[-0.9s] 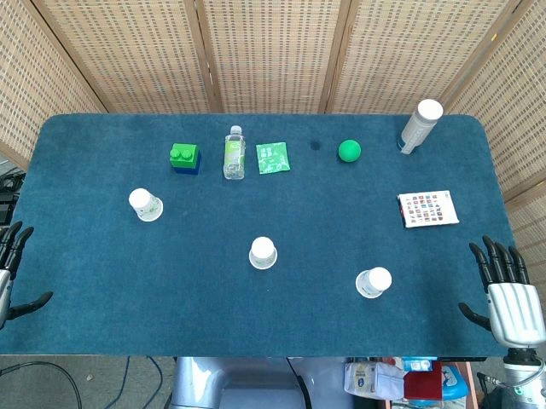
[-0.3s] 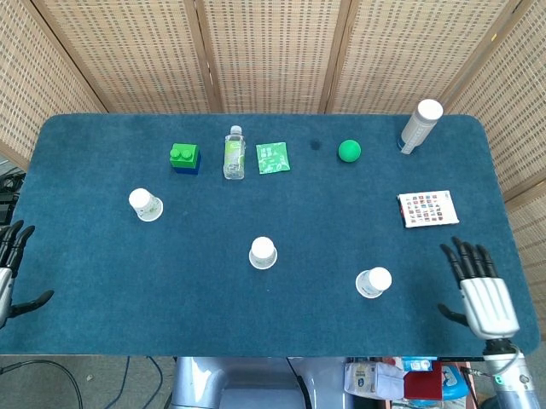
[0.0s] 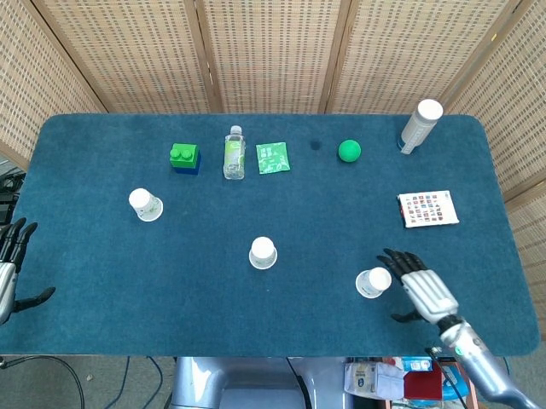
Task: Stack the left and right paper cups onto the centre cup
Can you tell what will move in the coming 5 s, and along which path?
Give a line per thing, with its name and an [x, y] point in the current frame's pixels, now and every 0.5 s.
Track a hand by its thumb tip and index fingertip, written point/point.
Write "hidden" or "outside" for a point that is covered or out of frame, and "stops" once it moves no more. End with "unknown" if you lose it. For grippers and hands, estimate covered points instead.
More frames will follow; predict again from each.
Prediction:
white paper cup: [374, 282] [374, 283] [370, 280] [328, 258] [284, 249] [264, 244] [256, 243] [255, 254] [254, 255] [254, 254] [261, 252]
right robot hand: [392, 316]/[378, 256] [384, 302]/[375, 266] [378, 292]/[372, 264] [336, 269]/[328, 241] [292, 260]/[281, 230] [272, 253]/[261, 224] [270, 259]/[250, 212] [276, 268]/[250, 216] [280, 279]/[246, 241] [276, 277]/[251, 255] [300, 272]/[268, 234]

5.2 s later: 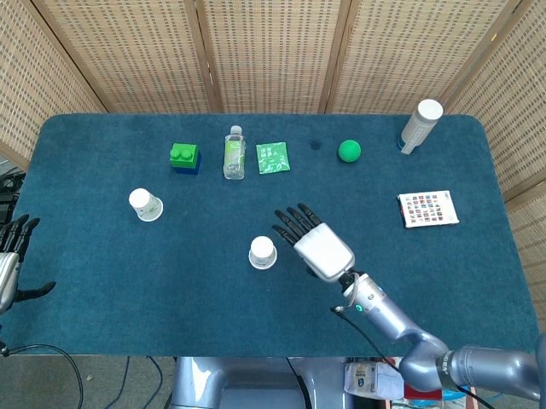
white paper cup: [146, 204] [146, 204] [146, 204] [147, 203] [152, 196] [176, 197] [234, 230] [253, 241] [259, 245] [262, 248] [263, 249]
left robot hand: [55, 283]/[38, 219] [69, 257]/[55, 193] [107, 232]/[105, 171] [134, 218]/[135, 171] [149, 208]/[152, 180] [171, 208]/[177, 181] [226, 241]/[239, 214] [244, 252]/[260, 225] [247, 258]/[268, 223] [229, 254]/[252, 199] [205, 237]/[217, 174]
right robot hand: [308, 270]/[273, 227] [413, 276]/[402, 219] [439, 285]/[439, 226] [451, 279]/[458, 220] [454, 276]/[463, 217] [454, 275]/[463, 216] [456, 275]/[468, 216] [461, 275]/[473, 215] stops

